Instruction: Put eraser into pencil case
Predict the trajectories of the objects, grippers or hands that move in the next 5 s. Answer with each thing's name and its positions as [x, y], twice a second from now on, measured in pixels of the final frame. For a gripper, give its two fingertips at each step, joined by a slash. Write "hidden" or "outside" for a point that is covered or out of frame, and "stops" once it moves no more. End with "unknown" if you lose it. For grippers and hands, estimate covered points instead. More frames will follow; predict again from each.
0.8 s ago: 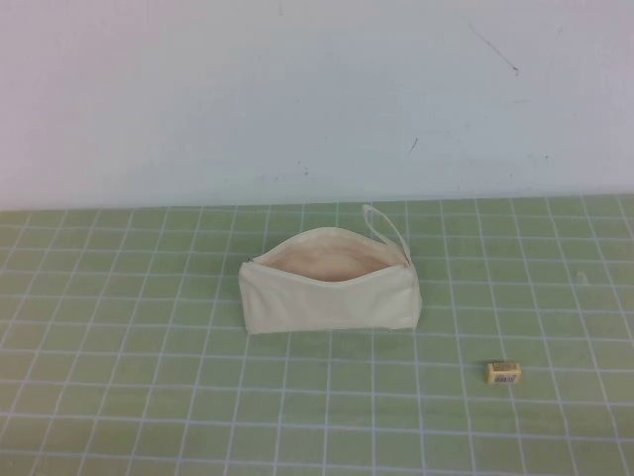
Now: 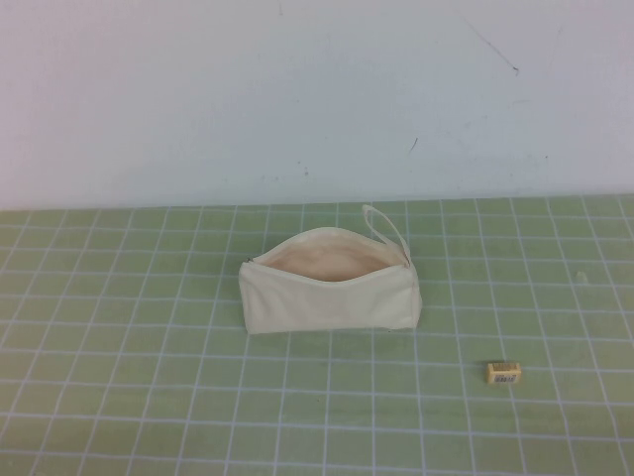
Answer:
small yellow eraser: [503, 373] [503, 373] [503, 373] [503, 373] [503, 373] [503, 373] [503, 373] [506, 372] [506, 357] hidden hidden
robot's right gripper: outside outside outside outside [632, 346]/[632, 346] [534, 381]/[546, 376] [496, 370]/[537, 363] [488, 371]/[526, 367] [482, 376]/[511, 373] [403, 230]/[431, 224] [330, 228]/[356, 223]

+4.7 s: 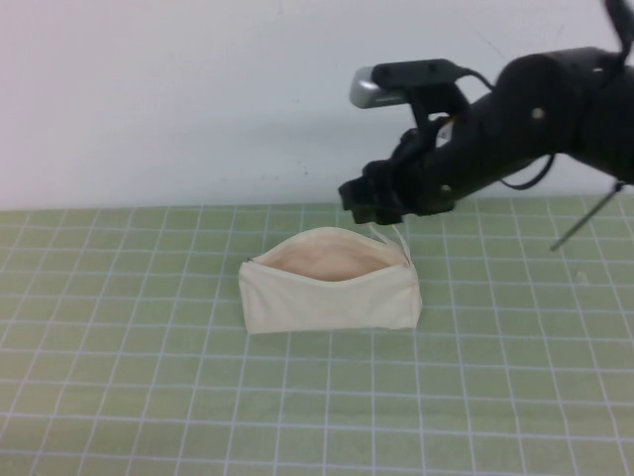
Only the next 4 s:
robot's right gripper: [360, 211]/[387, 206] [326, 234]/[359, 228] [363, 139]/[365, 138] [562, 194]/[562, 194] outside outside outside outside outside

